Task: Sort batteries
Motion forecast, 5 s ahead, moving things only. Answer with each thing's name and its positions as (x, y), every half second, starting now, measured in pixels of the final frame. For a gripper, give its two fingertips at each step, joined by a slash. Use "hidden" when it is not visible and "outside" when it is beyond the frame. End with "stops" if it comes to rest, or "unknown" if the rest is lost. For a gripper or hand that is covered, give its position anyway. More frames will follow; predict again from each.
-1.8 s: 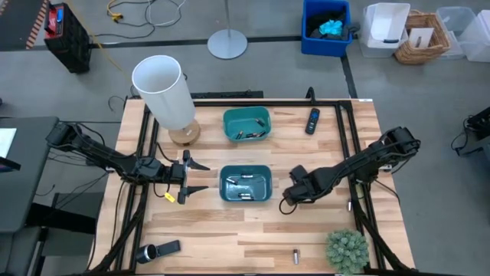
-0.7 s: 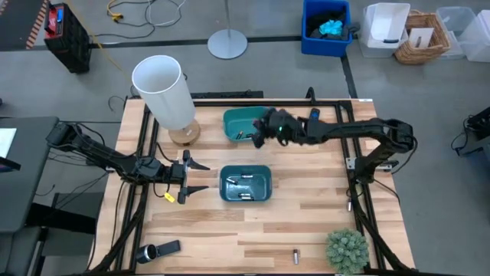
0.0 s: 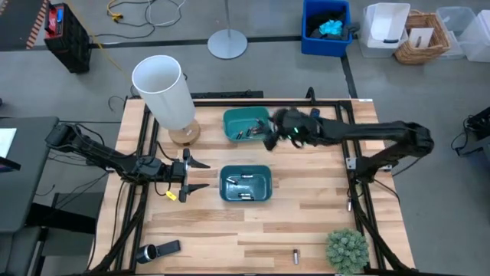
robot's right gripper: (256, 126)/(264, 116) (292, 178)/(300, 168) (321, 203)/(334, 197) (320, 214)/(333, 210) (289, 228)/(300, 222) (291, 245)/(302, 240) (290, 250)/(301, 243) (289, 255)/(301, 249) (290, 261)/(303, 256) stops

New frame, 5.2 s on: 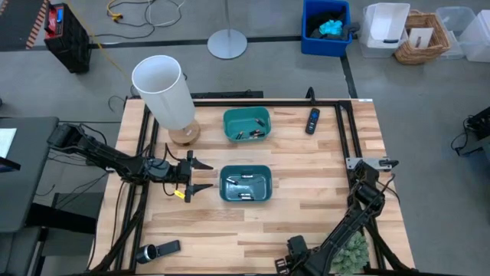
robot's right gripper: (289, 258)/(298, 255) (288, 254)/(294, 252) (289, 254)/(292, 253) (287, 246)/(289, 245) (280, 236)/(282, 235) (270, 227)/(273, 226) (260, 220)/(262, 218) (246, 198)/(249, 196) (242, 182)/(251, 172) (273, 183)/(285, 173) (314, 201)/(328, 195)

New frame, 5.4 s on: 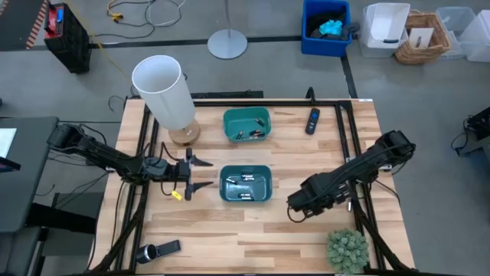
robot's left gripper: (213, 166)/(214, 182) (213, 164)/(214, 180) (212, 158)/(214, 173) stops
robot's right gripper: (323, 210)/(337, 203) (331, 213)/(344, 207) (335, 214)/(348, 208) (339, 213)/(352, 208) (342, 212)/(355, 207) (338, 214)/(352, 209) (335, 213)/(346, 208) (333, 211)/(345, 207) (330, 208)/(342, 204) (343, 211)/(352, 202) (330, 213)/(342, 209)

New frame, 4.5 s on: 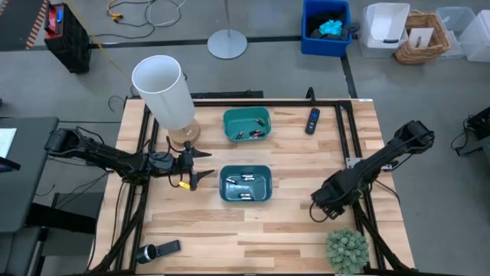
robot's left gripper: (212, 155)/(214, 170) (212, 155)/(214, 170) (213, 159)/(214, 174) (214, 165)/(213, 180) (214, 165)/(214, 180) (213, 161)/(214, 174) stops
robot's right gripper: (343, 211)/(352, 202) (330, 213)/(342, 209) (321, 199)/(335, 202) (308, 195)/(321, 190) (318, 189)/(323, 176) (346, 201)/(347, 188) (346, 210)/(345, 196) (349, 214)/(348, 200) (346, 212)/(345, 199) (346, 209)/(346, 199) (346, 205)/(346, 199)

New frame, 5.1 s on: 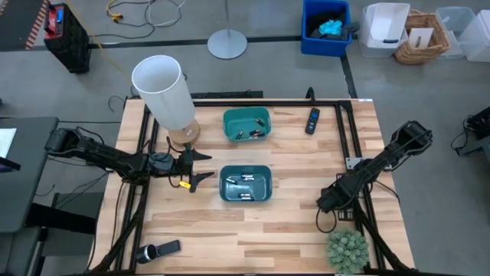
silver battery: hidden hidden hidden hidden hidden (271, 174) (258, 178) stops
robot's left gripper: (212, 158)/(214, 172) (212, 158)/(214, 172) (212, 158)/(214, 172) (212, 158)/(214, 172) (212, 158)/(214, 172) (212, 158)/(215, 172) (212, 158)/(215, 172) (210, 160)/(212, 171) (199, 170)/(199, 170) (196, 171)/(196, 171) (191, 171)/(191, 171)
robot's right gripper: (346, 203)/(345, 200) (343, 202)/(343, 199) (337, 198)/(337, 195) (331, 195)/(331, 192) (303, 184)/(304, 180) (268, 178)/(268, 174) (247, 182)/(248, 174) (254, 181)/(255, 173) (290, 170)/(290, 170) (299, 169)/(299, 168) (309, 166)/(309, 166)

